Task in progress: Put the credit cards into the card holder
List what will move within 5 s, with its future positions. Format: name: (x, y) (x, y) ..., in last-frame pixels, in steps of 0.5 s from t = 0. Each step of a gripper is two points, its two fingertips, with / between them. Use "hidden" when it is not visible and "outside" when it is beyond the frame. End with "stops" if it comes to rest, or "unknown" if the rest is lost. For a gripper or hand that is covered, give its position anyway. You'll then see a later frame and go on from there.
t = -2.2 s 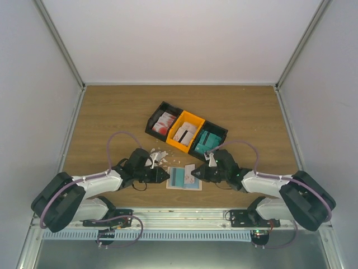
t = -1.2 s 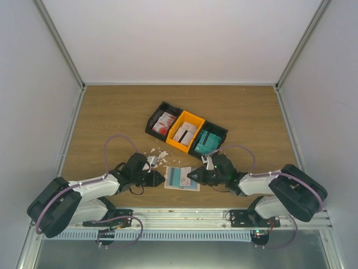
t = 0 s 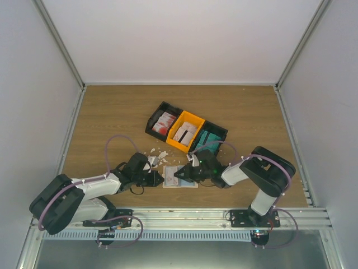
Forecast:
red and white credit card: (161, 127) (161, 127) (161, 127) (161, 127) (161, 127) (161, 127) (163, 127) (168, 129) (177, 134) stops
row of black and yellow card bins: (186, 132) (186, 132) (186, 132) (186, 132) (186, 132) (186, 132) (188, 133) (192, 136) (202, 141) stops
robot's left gripper: (162, 180)/(164, 180) (162, 181)/(163, 181) (162, 181)/(163, 181) (153, 164)/(160, 164) (144, 140)/(154, 138) (142, 131)/(152, 127) (148, 119)/(156, 117) (158, 120)/(162, 119) (164, 123)/(169, 123) (159, 130)/(163, 129) (161, 138)/(164, 137)
robot's right gripper: (175, 175)/(175, 175) (175, 175)/(177, 177) (171, 175)/(175, 176) (176, 159)/(186, 158) (173, 124)/(183, 120) (158, 116)/(166, 109) (162, 122)/(170, 116) (170, 124)/(178, 118) (177, 131)/(183, 126) (175, 132)/(180, 129) (174, 133)/(177, 131)

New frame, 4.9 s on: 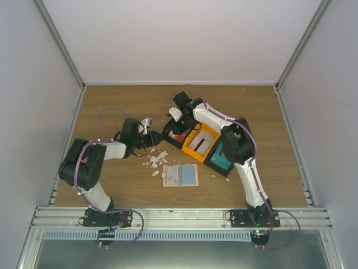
red and white credit card: (177, 134) (177, 134) (177, 134) (176, 130) (176, 121) (186, 131) (192, 138) (189, 140) (184, 144) (179, 154) (171, 172)
robot's left gripper: (160, 138)/(164, 137) (161, 140)/(164, 139) (161, 141)/(164, 140) (161, 141)/(164, 140) (157, 128)/(162, 127) (158, 129)/(166, 134) (168, 141)/(172, 149) (175, 146)/(177, 150) (180, 147)/(180, 148) (177, 153)/(177, 153) (167, 178)/(167, 178)
robot's right gripper: (174, 134)/(178, 131) (175, 133)/(176, 132) (174, 137)/(176, 136) (174, 137)/(174, 137) (176, 117)/(176, 117) (189, 132)/(189, 132) (195, 136)/(195, 136) (191, 139)/(191, 139) (185, 142)/(185, 142) (185, 147)/(190, 149) (192, 171)/(201, 171)

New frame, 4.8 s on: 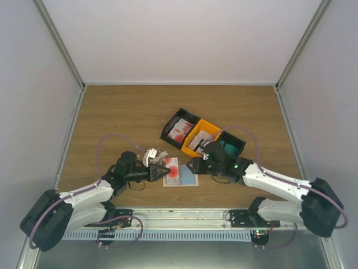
red and white credit card: (172, 168) (170, 177) (170, 178) (173, 177) (175, 175) (176, 175) (176, 175) (178, 174) (181, 174) stops
robot's left gripper: (169, 170)/(170, 170) (166, 180)/(167, 180) (167, 180)/(168, 180) (170, 180)/(171, 180) (174, 176)/(174, 176) (176, 176)/(176, 176) (173, 177)/(174, 177) (176, 176)/(176, 176) (178, 177)/(179, 176) (183, 177)/(185, 177) (177, 178)/(183, 177)
robot's right gripper: (187, 164)/(196, 164) (193, 170)/(204, 170) (197, 165)/(208, 165) (191, 168)/(202, 167) (189, 172)/(199, 171) (191, 177)/(199, 176) (193, 177)/(199, 176) (193, 177)/(198, 176) (193, 177)/(198, 176) stops

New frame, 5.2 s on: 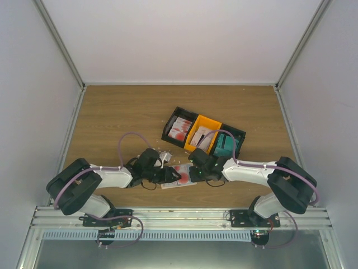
robot's left gripper: (175, 178)/(181, 177) (179, 178)/(180, 178) (179, 176)/(183, 177) (171, 165)/(181, 167) (177, 173)/(182, 174) (177, 171)/(184, 172) (171, 175)/(179, 176) (175, 174)/(180, 175) (177, 175)/(180, 175) stops
robot's right gripper: (191, 176)/(196, 175) (191, 176)/(195, 175) (192, 175)/(200, 174) (195, 169)/(208, 169) (194, 170)/(205, 171) (194, 171)/(205, 172) (194, 174)/(205, 174) (191, 173)/(202, 173) (188, 172)/(195, 174) (185, 172)/(190, 175) (182, 172)/(187, 174)

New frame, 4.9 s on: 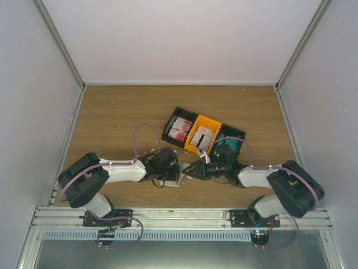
beige folding card holder: (176, 175) (174, 176) (171, 177) (165, 177) (165, 177) (164, 177) (164, 177) (164, 176) (163, 175) (166, 167) (170, 170)
robot's left gripper: (178, 175)/(179, 175) (175, 177)/(178, 177) (161, 175)/(167, 175) (152, 179)/(155, 179) (153, 179)/(155, 178) (151, 171)/(158, 170) (153, 179)/(160, 178) (155, 181)/(158, 180) (155, 181)/(158, 180) (151, 154)/(164, 155) (161, 156)/(172, 165)
robot's right gripper: (183, 172)/(187, 174) (181, 172)/(185, 174) (176, 171)/(181, 173) (166, 170)/(173, 172) (165, 167)/(172, 168) (160, 167)/(167, 168) (161, 165)/(169, 167) (169, 167)/(178, 169) (164, 175)/(168, 175) (166, 166)/(167, 165) (174, 171)/(174, 169)

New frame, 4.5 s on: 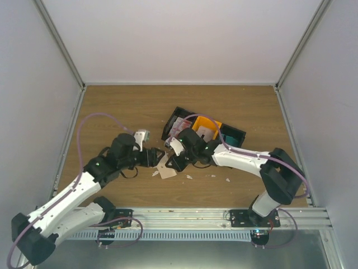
beige folding card holder: (166, 167) (170, 171) (174, 174) (171, 154) (166, 135) (165, 135) (171, 156) (175, 164) (177, 157) (178, 150) (177, 147)
robot's left gripper: (151, 152)/(164, 153) (162, 157)/(172, 166) (172, 168)/(173, 170) (167, 150)/(169, 150) (159, 130)/(159, 129) (159, 134)/(162, 130) (159, 152)/(168, 162) (167, 166)/(168, 168) (168, 157)/(169, 158) (170, 153)/(171, 153) (169, 150)/(170, 150)
robot's right gripper: (167, 165)/(168, 164) (174, 171)/(174, 170) (176, 173)/(176, 170) (185, 161)/(195, 145) (169, 139)/(176, 138) (171, 131)/(172, 131) (178, 158)/(178, 156) (180, 164)/(180, 162) (192, 162)/(198, 151) (188, 159)/(193, 148) (188, 160)/(192, 148)

